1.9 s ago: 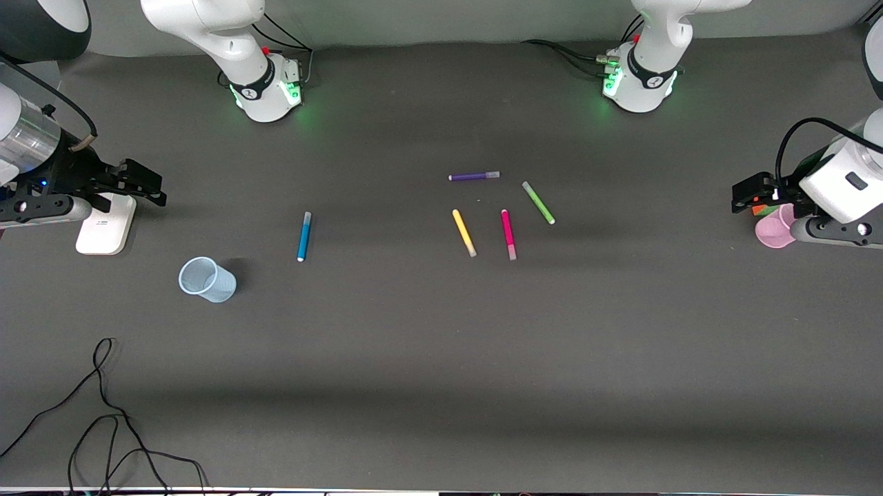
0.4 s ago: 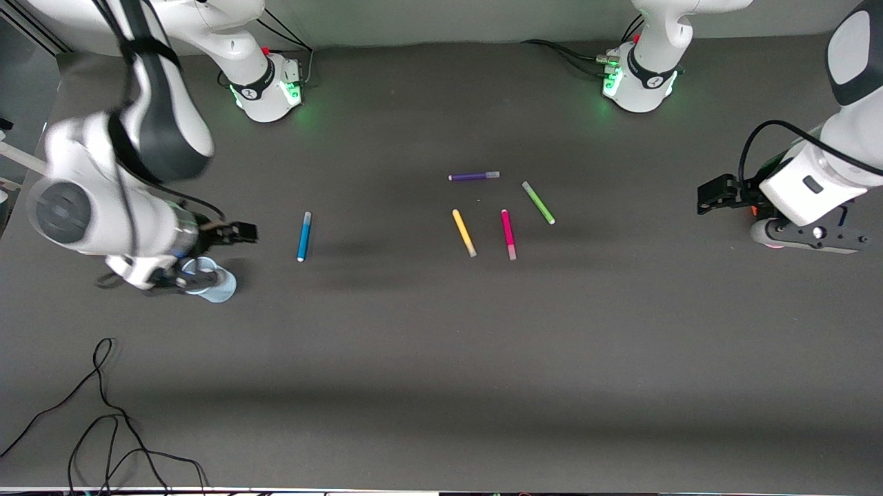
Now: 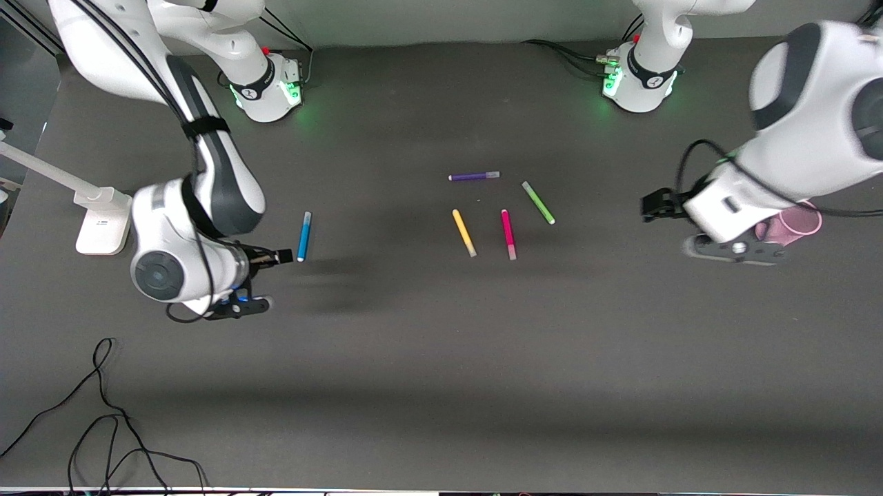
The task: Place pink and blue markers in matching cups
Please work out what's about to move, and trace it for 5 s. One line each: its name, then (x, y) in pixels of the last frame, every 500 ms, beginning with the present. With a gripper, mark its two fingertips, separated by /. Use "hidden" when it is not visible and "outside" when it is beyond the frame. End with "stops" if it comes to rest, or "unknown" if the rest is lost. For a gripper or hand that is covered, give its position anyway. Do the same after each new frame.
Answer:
blue marker: (304, 237) (304, 237) (304, 237) (304, 237) (309, 237) (305, 244) (271, 254) (212, 264) (152, 281) (171, 289) (192, 283)
pink marker: (508, 234) (508, 234) (508, 234) hidden (508, 234) (508, 234) (508, 234) hidden hidden (633, 195) (724, 198)
robot's left gripper: (649, 217)/(700, 223) (576, 231)/(621, 235) (529, 240)/(570, 241) (497, 246)/(532, 246) (488, 234)/(521, 233) (493, 236)/(521, 235) (497, 237)/(519, 236) (505, 241)/(511, 241) (541, 234)/(548, 234) (633, 206)/(642, 206) (719, 211)/(728, 214)
robot's right gripper: (246, 262)/(285, 256) (272, 255)/(308, 253) (282, 247)/(315, 247) (295, 249)/(317, 249) (304, 250)/(309, 250) (300, 257)/(306, 257) (264, 268)/(271, 267) (207, 269)/(216, 268) (139, 292)/(149, 289) (166, 302)/(174, 300) (182, 288)/(190, 287)

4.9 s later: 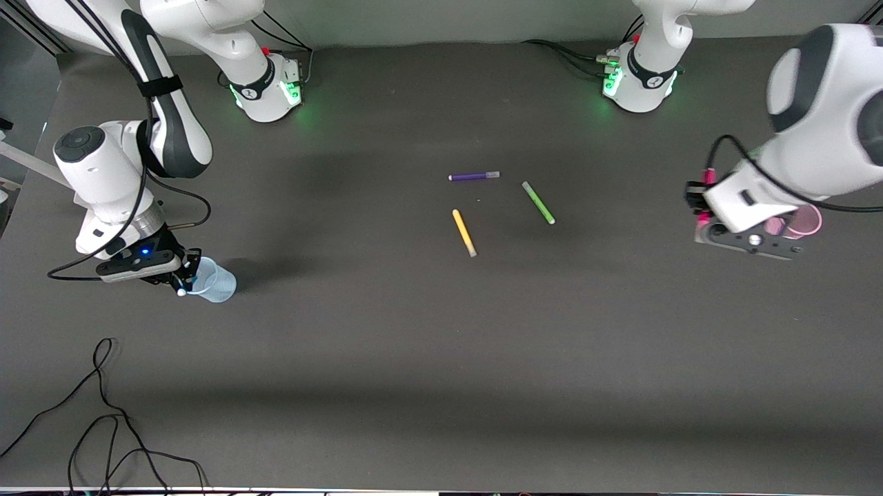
blue marker: (190, 284) (197, 281) (205, 281) stops
pink marker: (706, 197) (805, 201) (826, 205) (833, 210) (820, 213) (807, 213) (788, 221) stops
robot's left gripper: (701, 210)/(711, 212) (797, 210)/(806, 215) (835, 208)/(841, 215) (819, 211)/(823, 218) (800, 219)/(803, 226) (791, 219)/(793, 226) (795, 206)/(808, 241) (826, 195)/(846, 235) (820, 171)/(855, 209) (741, 169)/(791, 194) (688, 175)/(744, 184)
robot's right gripper: (181, 291)/(189, 289) (188, 283)/(196, 281) (175, 284)/(204, 278) (151, 278)/(194, 268) (122, 243)/(167, 234) (106, 181)/(154, 173) (106, 181)/(154, 174) (109, 193)/(158, 186) (89, 208)/(141, 200) (82, 232)/(136, 225) (85, 230)/(138, 224)

